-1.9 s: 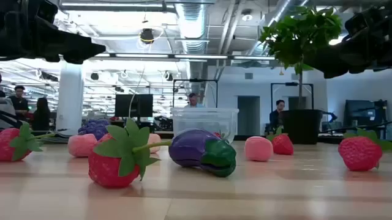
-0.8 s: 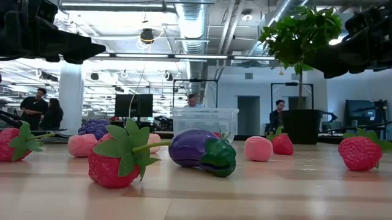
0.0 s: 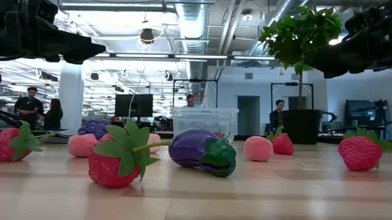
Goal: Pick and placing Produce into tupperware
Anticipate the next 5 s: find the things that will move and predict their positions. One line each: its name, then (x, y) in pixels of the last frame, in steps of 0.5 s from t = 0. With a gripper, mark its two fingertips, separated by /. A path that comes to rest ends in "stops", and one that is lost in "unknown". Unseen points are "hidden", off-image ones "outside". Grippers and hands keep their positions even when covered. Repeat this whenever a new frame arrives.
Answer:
robot's left gripper: (105, 50)/(92, 43) (105, 50)/(92, 43) (105, 44)/(93, 47) (105, 47)/(96, 15) (106, 59)/(104, 28) (104, 65)/(103, 34) (105, 68)/(105, 40) (107, 55)/(101, 22) (105, 79)/(105, 51) stops
robot's right gripper: (317, 53)/(304, 62) (317, 53)/(304, 62) (317, 53)/(304, 62) (317, 36)/(304, 51) outside/(311, 14) outside/(307, 24) (317, 3)/(306, 28) (318, 1)/(306, 27) (315, 5)/(304, 31) (313, 7)/(303, 33) (312, 8)/(303, 34)

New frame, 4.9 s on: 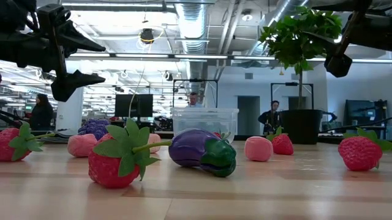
robot's left gripper: (104, 80)/(105, 53) (104, 80)/(105, 53) (105, 80)/(106, 53) (105, 81)/(109, 54) (110, 32)/outside (137, 54)/(138, 46) (139, 99)/(136, 96) (146, 122)/(143, 118) (150, 126)/(148, 123) (152, 132)/(150, 130) (153, 136)/(150, 136)
robot's right gripper: (313, 7)/(303, 33) (310, 13)/(302, 39) (310, 13)/(302, 39) (310, 14)/(301, 39) (314, 8)/(303, 34) (304, 11)/(294, 37) (299, 23)/(291, 49) stops

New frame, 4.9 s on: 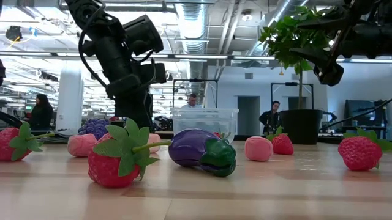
red toy strawberry: hidden hidden hidden hidden hidden hidden hidden hidden hidden (169, 97) (183, 79)
robot's left gripper: (154, 134)/(152, 134) (154, 135)/(152, 135) (157, 138)/(156, 139) (153, 140)/(151, 141) (153, 139)/(152, 141) (153, 141)/(151, 142) (154, 149)/(153, 151) (154, 149)/(154, 150) (157, 137)/(157, 138) (175, 102)/(176, 100) (187, 84)/(190, 82)

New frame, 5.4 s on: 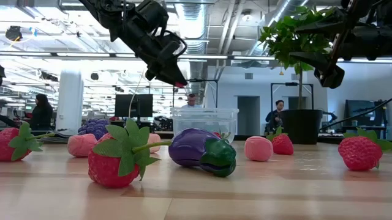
red toy strawberry: (179, 82) (192, 92) (196, 110) (196, 116) hidden hidden hidden hidden hidden hidden hidden
robot's left gripper: (183, 87)/(186, 85) (196, 96)/(199, 94) (199, 112)/(202, 111) (199, 111)/(203, 110) (215, 86)/(218, 79) (170, 77)/(166, 64) (125, 80)/(117, 68) (100, 59)/(97, 44) (62, 59)/(52, 41) outside (13, 119)/outside

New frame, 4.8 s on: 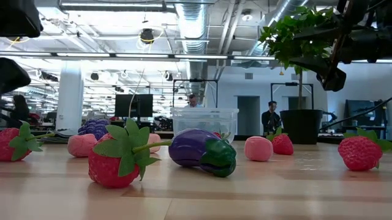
red toy strawberry with green stem: (15, 144) (15, 144) (15, 144) (15, 144) (15, 144) (14, 144) (13, 145) (21, 130) (63, 104) (89, 101) (90, 104)
robot's left gripper: outside (16, 123)/outside (28, 126)/(0, 123) (25, 129)/outside (35, 132)/(4, 128) (34, 132)/(5, 128) (30, 157)/outside (25, 151)/outside (83, 104)/(73, 97) (101, 111)/(94, 107) (98, 116)/(92, 114)

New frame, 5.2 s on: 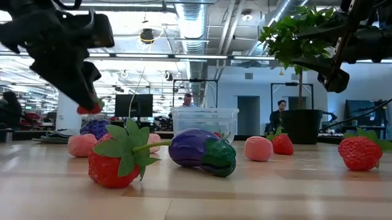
red toy strawberry with green stem: (90, 103) (120, 71) (154, 65) (184, 74) (201, 90) (200, 103) hidden hidden hidden hidden hidden
robot's left gripper: (99, 110)/(94, 106) (127, 76)/(127, 72) (162, 68)/(165, 64) (186, 80)/(190, 76) (207, 98)/(211, 95) (200, 102)/(205, 100) (206, 77)/(209, 69) (148, 53)/(145, 45) (77, 86)/(86, 78) (77, 70)/(93, 52) (35, 92)/(54, 72)
robot's right gripper: (297, 37)/(292, 61) (297, 37)/(292, 61) (297, 37)/(292, 61) (297, 39)/(292, 63) (297, 38)/(292, 63) (299, 37)/(294, 63) (298, 37)/(293, 62) (296, 40)/(292, 64) (296, 45)/(293, 69) (298, 57)/(296, 80) (301, 42)/(298, 70)

